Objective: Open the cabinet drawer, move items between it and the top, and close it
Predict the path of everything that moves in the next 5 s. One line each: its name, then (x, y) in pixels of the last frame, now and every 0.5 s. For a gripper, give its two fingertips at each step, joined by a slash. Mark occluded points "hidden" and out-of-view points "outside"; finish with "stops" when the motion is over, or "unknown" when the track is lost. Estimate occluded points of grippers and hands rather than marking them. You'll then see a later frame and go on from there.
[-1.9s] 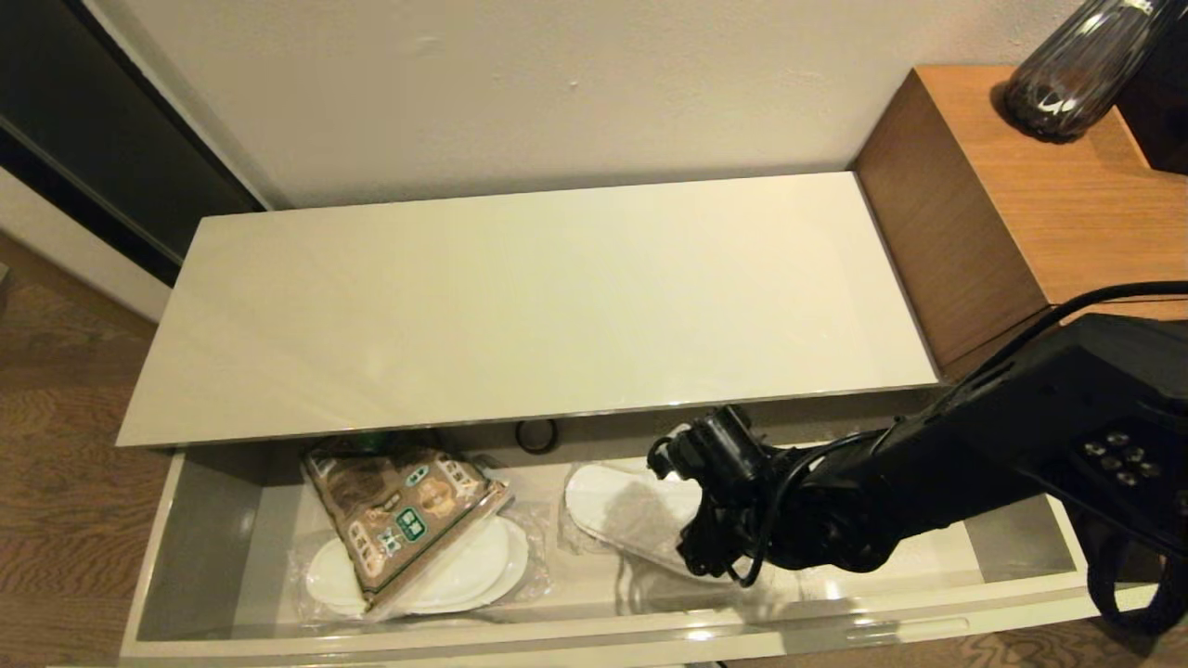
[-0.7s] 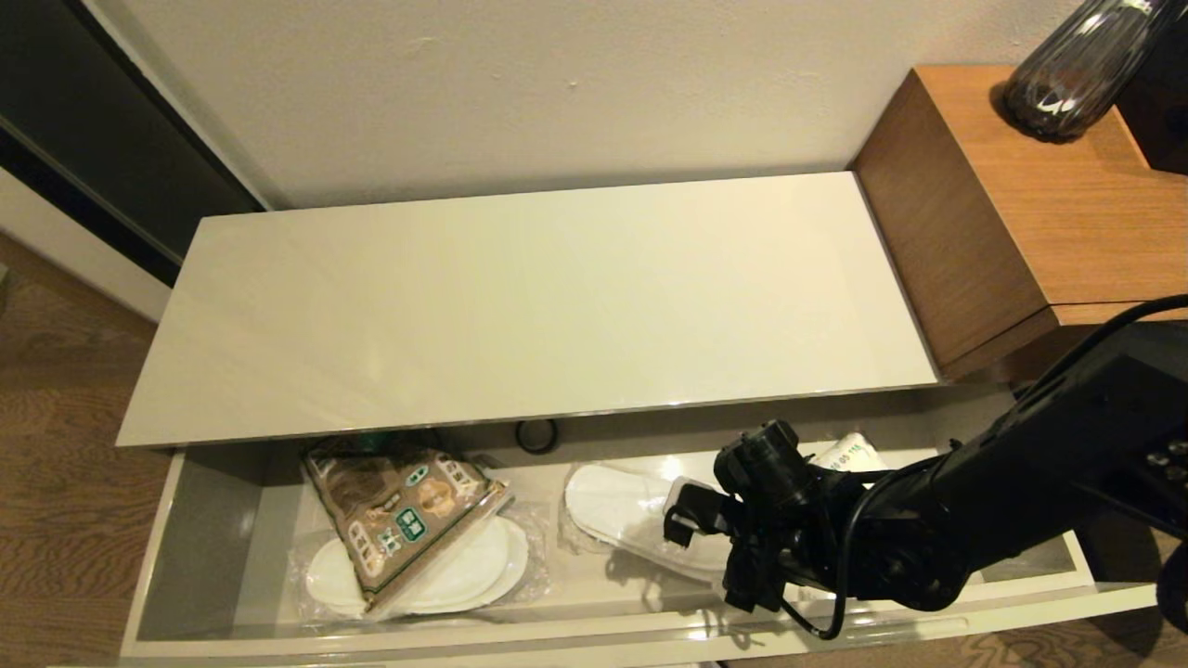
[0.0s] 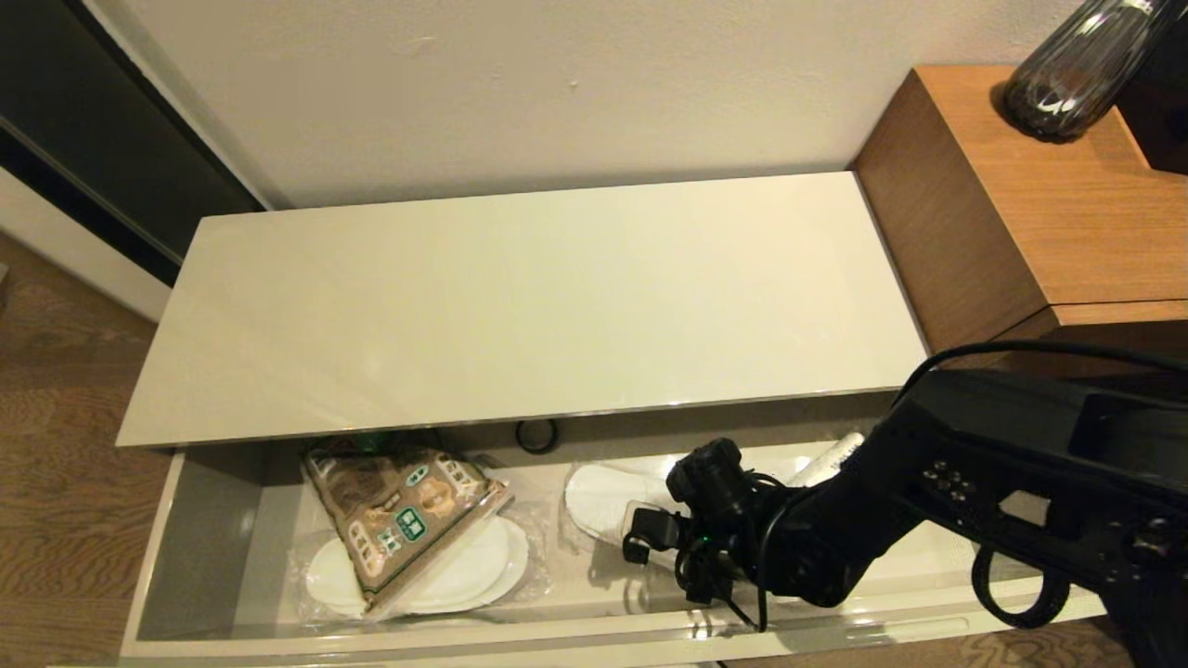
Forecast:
robot's right gripper: (679, 586)/(688, 502) (666, 590)/(676, 510) (655, 580)/(662, 518) (658, 546)/(658, 544) (668, 525)/(669, 523) (672, 507)/(673, 505) (665, 526)/(673, 498) (649, 547)/(666, 489) (650, 575)/(668, 506) (644, 588)/(657, 511) (644, 590)/(652, 510)

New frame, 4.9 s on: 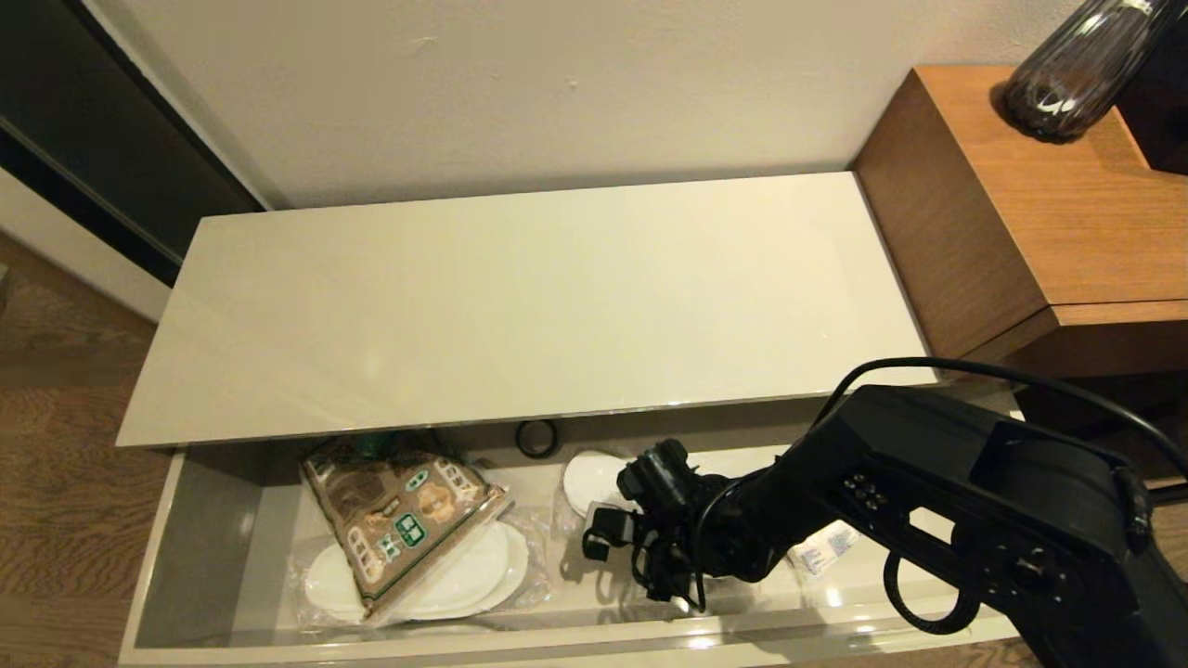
robot's right gripper: (644, 590)/(653, 510) (642, 601)/(649, 517) (637, 601)/(644, 518) (632, 602)/(639, 519) (629, 607)/(636, 524) (630, 609)/(638, 525) (626, 597)/(630, 545) (631, 560)/(631, 558) (656, 543)/(657, 541) (676, 556)/(676, 554) (665, 555)/(665, 553)

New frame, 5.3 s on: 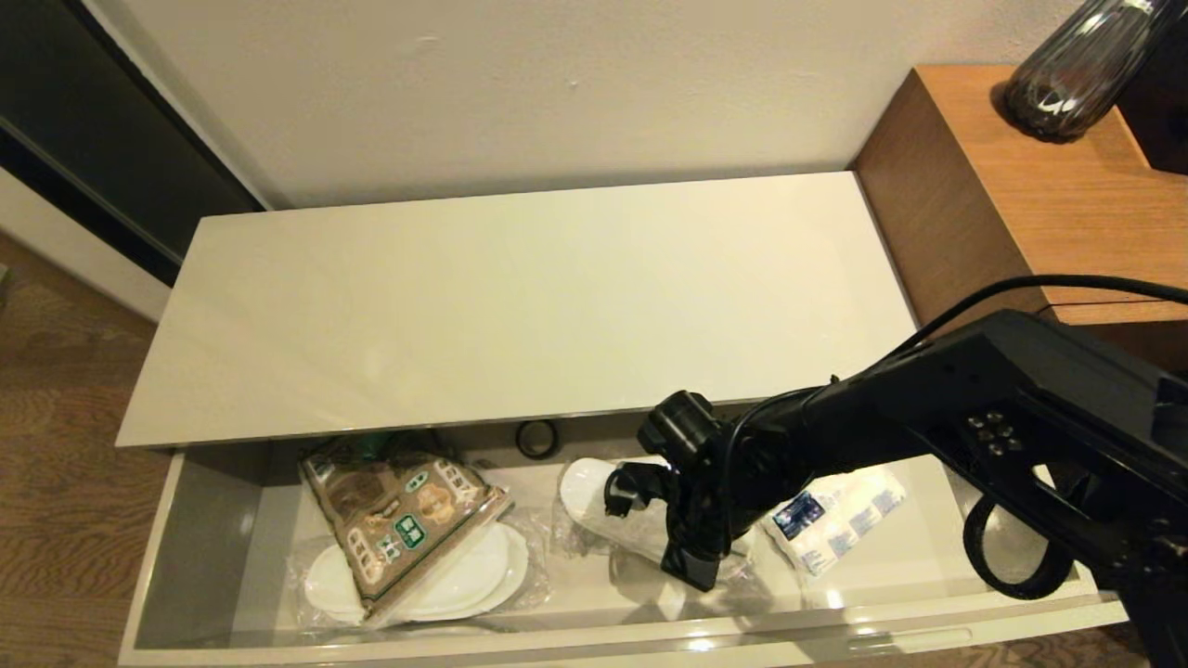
robot's right gripper: (672, 563)/(672, 561) (661, 581)/(662, 579) (654, 588)/(666, 562) (641, 594)/(673, 536) (620, 615)/(658, 541) (603, 616)/(644, 538) (593, 615)/(635, 536) (616, 600)/(660, 525) (637, 598)/(681, 525) (645, 592)/(690, 520) (649, 583)/(694, 514)

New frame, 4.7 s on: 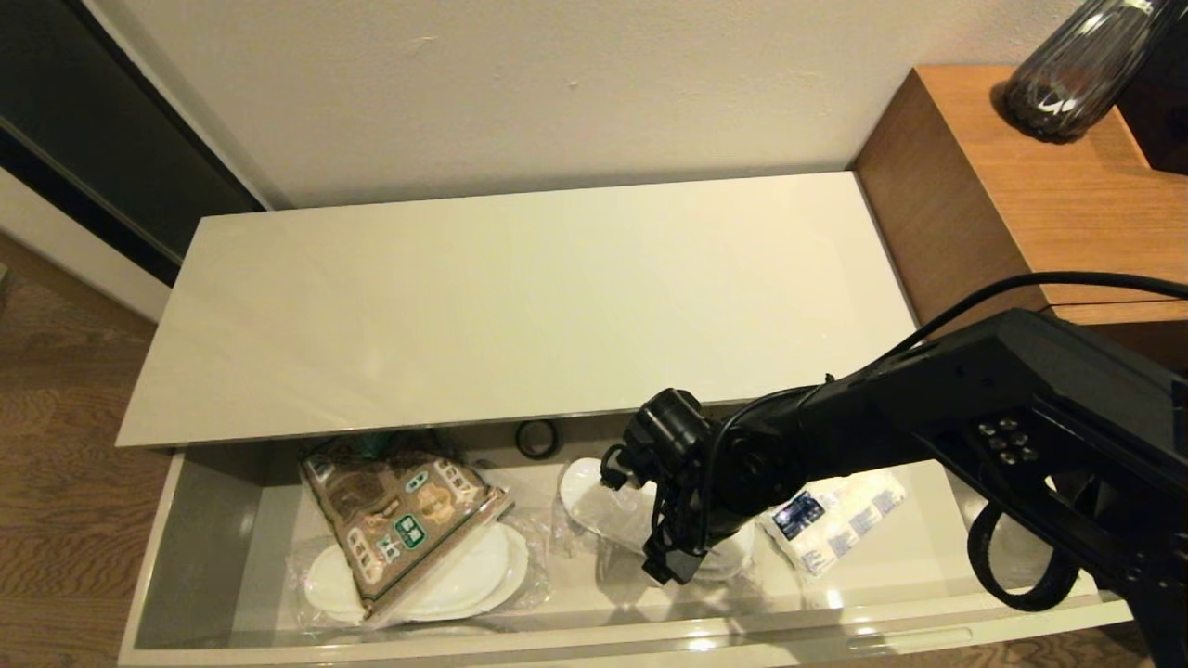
robot's right gripper: (646, 588)/(691, 517) (648, 580)/(693, 512) (636, 557)/(684, 494) (629, 554)/(677, 494) (621, 558)/(670, 499) (618, 560)/(668, 502) (609, 558)/(660, 502) stops

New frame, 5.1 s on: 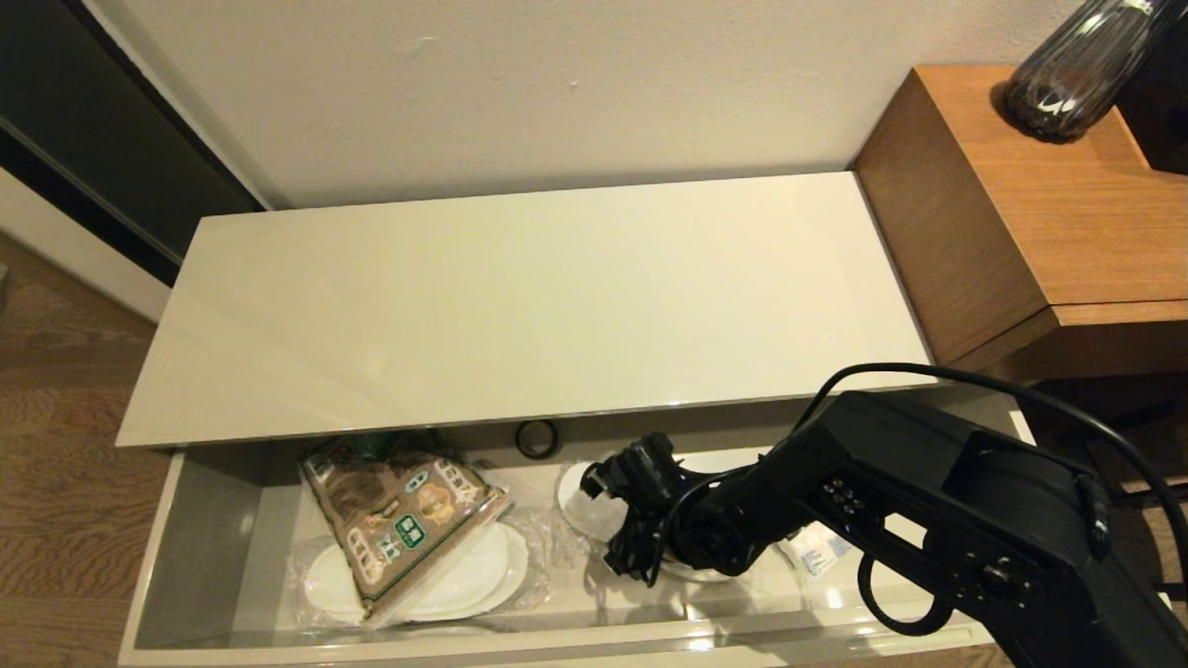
white slippers in plastic wrap: (655, 521) (655, 522) (655, 523) (658, 528) (659, 529) (659, 530) (655, 546) (658, 557) stops
robot's right gripper: (605, 564)/(654, 508) (606, 565)/(655, 509) (605, 566)/(654, 510) (612, 570)/(659, 515) (612, 570)/(659, 516) (614, 573)/(661, 518) (627, 563)/(653, 532) (645, 553)/(646, 552) (662, 539)/(664, 538) (697, 517)/(698, 515) (684, 538)/(709, 514)

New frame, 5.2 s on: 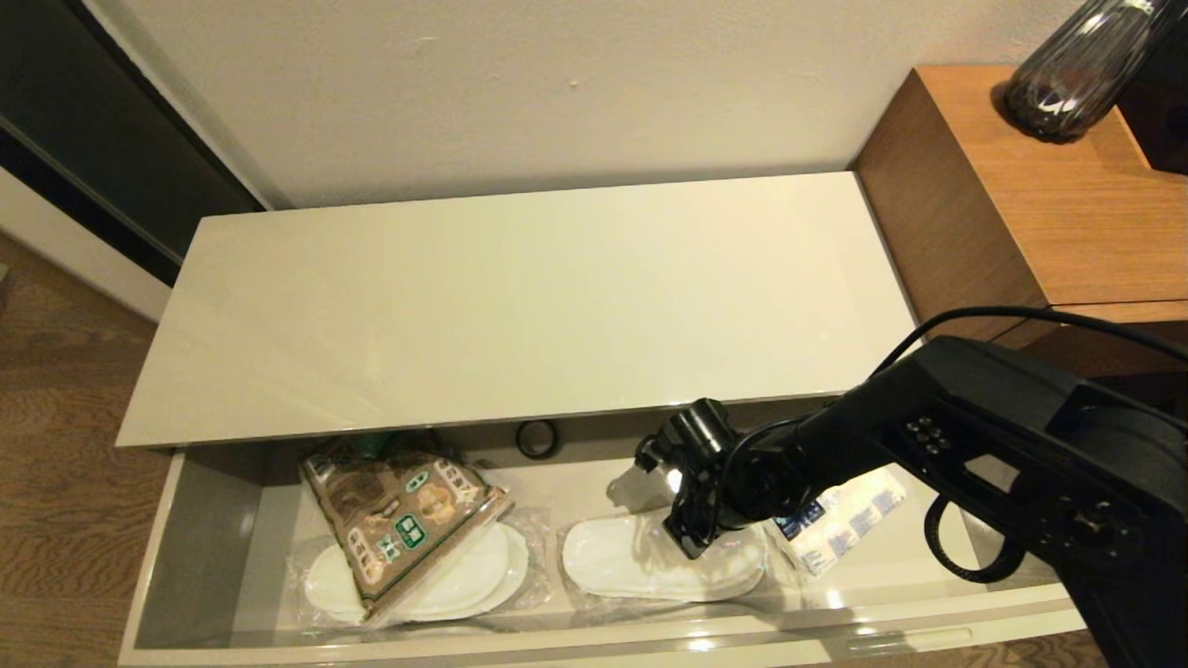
robot's right gripper: (671, 544)/(702, 511) (672, 555)/(706, 508) (684, 556)/(712, 513) (693, 539)/(705, 521) (706, 518)/(707, 516) (729, 487)/(730, 486) (743, 498)/(745, 496) (697, 552)/(734, 527) (668, 559)/(719, 524) (676, 573)/(727, 530) (679, 581)/(730, 534)

